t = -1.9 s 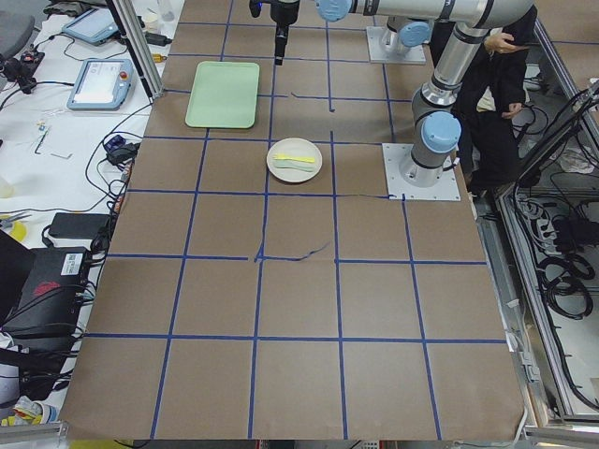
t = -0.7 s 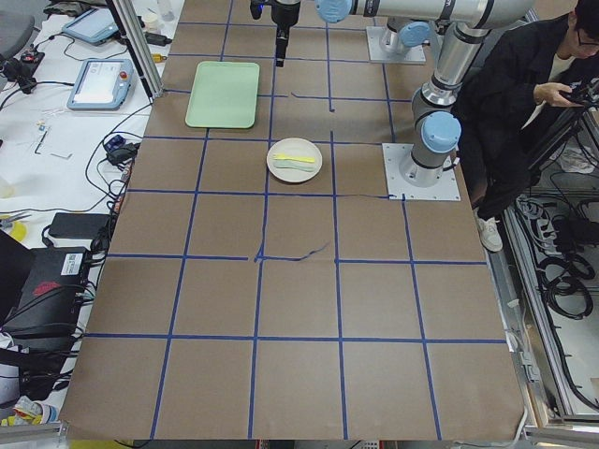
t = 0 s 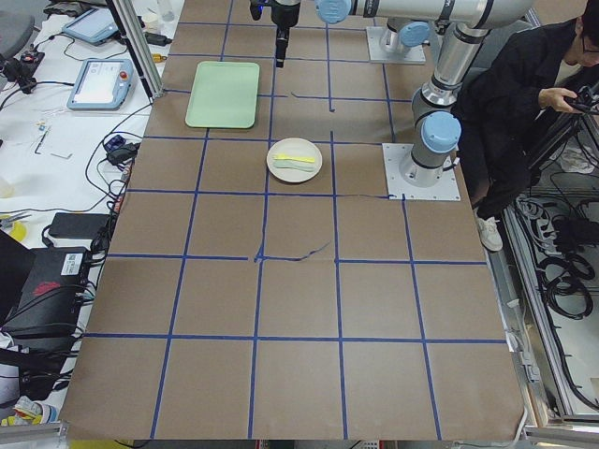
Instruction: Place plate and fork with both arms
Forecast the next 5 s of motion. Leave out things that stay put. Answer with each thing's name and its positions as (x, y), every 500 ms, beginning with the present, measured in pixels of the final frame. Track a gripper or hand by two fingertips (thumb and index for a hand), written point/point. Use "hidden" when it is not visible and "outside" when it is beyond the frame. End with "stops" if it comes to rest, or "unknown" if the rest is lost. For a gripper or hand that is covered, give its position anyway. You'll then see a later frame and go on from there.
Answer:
round white plate: (294, 160) (294, 160) (294, 160) (294, 160) (289, 153) (278, 137) (266, 122) (243, 106) (219, 91) stops
yellow plastic fork: (294, 158) (294, 158) (294, 158) (294, 158) (289, 151) (278, 136) (266, 120) (243, 105) (220, 91) stops
pale green spoon: (294, 166) (294, 166) (294, 166) (294, 166) (289, 159) (278, 143) (266, 127) (243, 112) (220, 96) stops
human hand on the left: (577, 95)/(582, 111) (575, 95)/(581, 111) (576, 95)/(582, 112) (578, 96)/(582, 113) (579, 99)/(582, 117) (582, 104)/(583, 122) (584, 109)/(584, 128) outside outside outside outside
robot's left gripper: (280, 68)/(281, 50) (280, 80)/(281, 62) (278, 148)/(278, 129) (292, 187)/(292, 170) (295, 188)/(295, 182) (289, 180)/(289, 178) (259, 134)/(259, 133) (226, 109)/(226, 107) (220, 110)/(220, 109) (219, 110)/(219, 102) (230, 101)/(230, 82)

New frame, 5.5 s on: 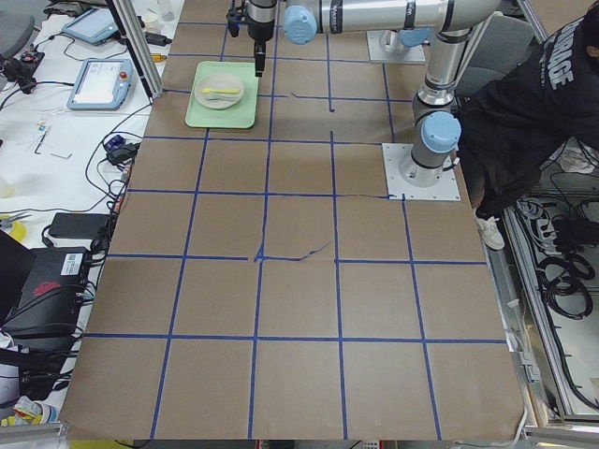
human hand on the right: outside outside outside outside outside outside outside outside outside (579, 111)/(577, 124) (552, 109)/(546, 123)
robot's left gripper: (265, 75)/(264, 56) (280, 74)/(278, 55) (280, 76)/(278, 57) stops
robot's right gripper: outside outside (247, 32)/(247, 19) (221, 72)/(222, 58) (220, 88)/(221, 78) (223, 95)/(224, 87) (224, 92)/(225, 85) (228, 94)/(228, 88) (229, 95)/(229, 90) (228, 95)/(229, 91) (226, 89)/(226, 86)

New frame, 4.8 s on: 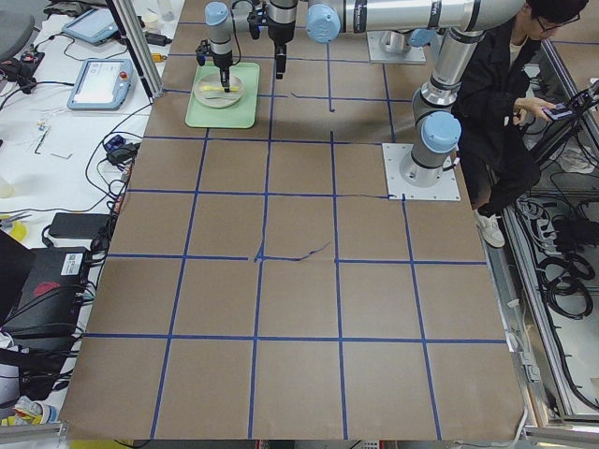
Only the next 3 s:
yellow plastic fork: (218, 89) (221, 81) (225, 73) stops
human hand on the left: (524, 113)/(517, 123) (519, 129)/(510, 137) (514, 145)/(503, 151) (509, 150)/(498, 156) (503, 146)/(494, 155) (502, 155)/(492, 163) (501, 162)/(490, 170)
human hand on the right: (555, 106)/(549, 120) (547, 114)/(539, 127) (538, 122)/(529, 135) (537, 120)/(528, 133) (542, 108)/(536, 123) (541, 102)/(536, 119) (540, 97)/(537, 116)
robot's right gripper: (228, 93)/(228, 90) (223, 75)/(223, 71) (231, 72)/(231, 69) (234, 75)/(235, 69) (245, 46)/(246, 33) (276, 3)/outside (294, 1)/outside

